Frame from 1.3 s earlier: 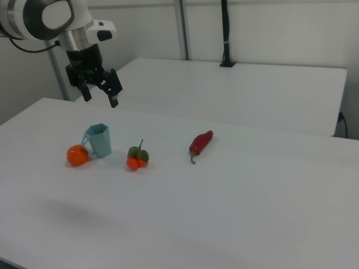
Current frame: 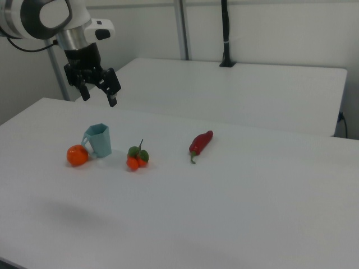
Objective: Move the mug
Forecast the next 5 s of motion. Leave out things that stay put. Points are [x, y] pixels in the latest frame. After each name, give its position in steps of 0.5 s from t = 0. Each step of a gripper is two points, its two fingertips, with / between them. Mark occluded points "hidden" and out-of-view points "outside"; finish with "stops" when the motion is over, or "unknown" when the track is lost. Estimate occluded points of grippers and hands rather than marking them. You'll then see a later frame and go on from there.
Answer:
light blue hexagonal mug: [98, 141] [98, 141] [98, 141] [98, 141] [98, 141] [98, 141] [100, 138] [102, 134] [104, 130] [104, 127] [109, 143]
gripper: [114, 106]/[90, 100] [104, 111]/[80, 105] [69, 109]/[54, 99] [79, 124]/[68, 112] [89, 140]/[78, 130] [94, 149]/[84, 141] [92, 148]/[90, 146] [92, 147]/[92, 147] [95, 140]/[95, 140] [96, 132]/[95, 132] [95, 146]/[94, 145]

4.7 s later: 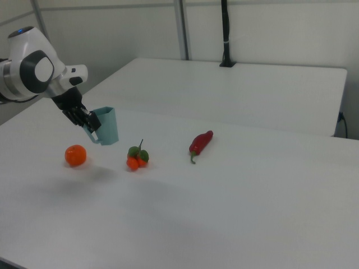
light blue hexagonal mug: [104, 126] [111, 153] [121, 178] [133, 199] [134, 202] [135, 204] stops
gripper: [94, 134]/[93, 134] [100, 157]/[98, 157] [114, 190]/[112, 189] [125, 210]/[124, 209] [131, 216]/[128, 215] [140, 220]/[117, 213] [145, 227]/[120, 217] [142, 209]/[117, 199] [123, 159]/[96, 151] [98, 120]/[76, 112] [117, 111]/[92, 103]

